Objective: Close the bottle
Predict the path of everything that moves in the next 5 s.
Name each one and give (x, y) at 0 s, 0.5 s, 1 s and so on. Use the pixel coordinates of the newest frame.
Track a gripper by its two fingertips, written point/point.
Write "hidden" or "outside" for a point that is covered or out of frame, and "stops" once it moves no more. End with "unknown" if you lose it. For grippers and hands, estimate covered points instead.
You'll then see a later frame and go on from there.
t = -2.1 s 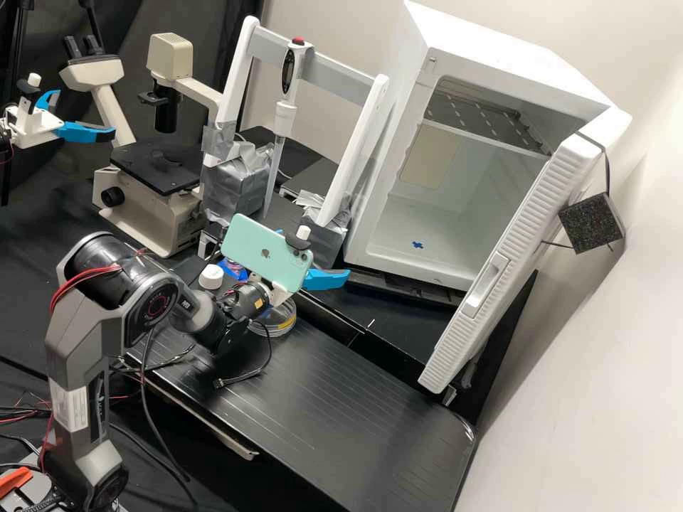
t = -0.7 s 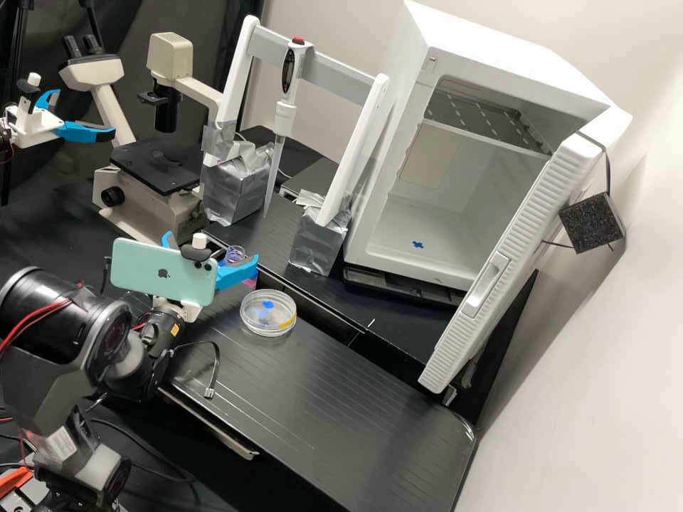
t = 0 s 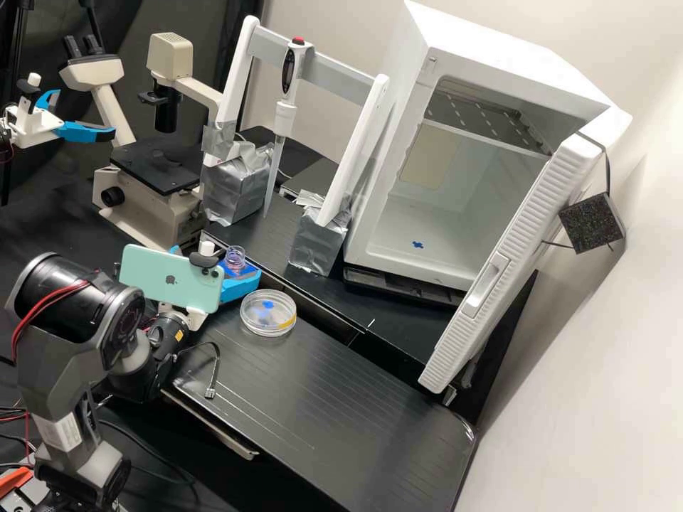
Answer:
white bottle cap: hidden hidden hidden (211, 277) (212, 274) (217, 266) (224, 240) (228, 233) (232, 239) (235, 245) (237, 248)
robot's right gripper: (233, 259)/(216, 254) (236, 264)/(220, 258) (233, 267)/(217, 261) (232, 265)/(215, 259) (232, 265)/(215, 260) (234, 259)/(218, 253) (235, 225)/(218, 220) (251, 224)/(236, 218) (251, 234)/(236, 228) (254, 239)/(239, 234) (282, 258)/(201, 228)

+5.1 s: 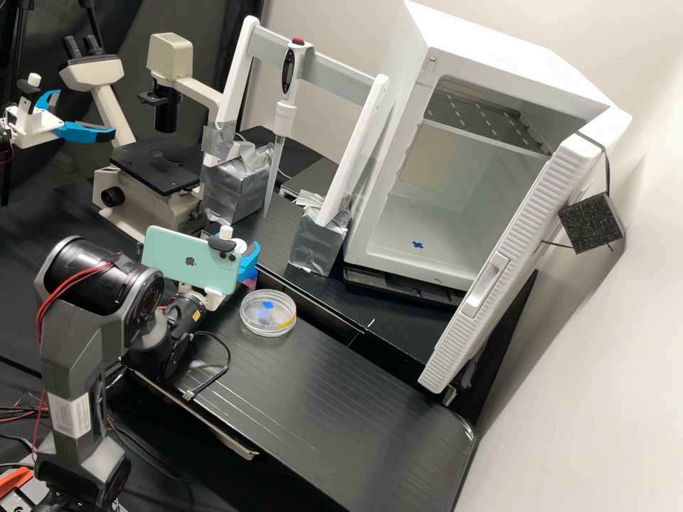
robot's right gripper: (282, 259)/(201, 229) (302, 262)/(220, 224) (310, 265)/(228, 220) (318, 265)/(240, 224) (323, 271)/(249, 231) (323, 276)/(250, 235) (316, 267)/(240, 229) (326, 270)/(252, 229) (319, 274)/(245, 235) (310, 265)/(234, 230) (304, 261)/(227, 228)

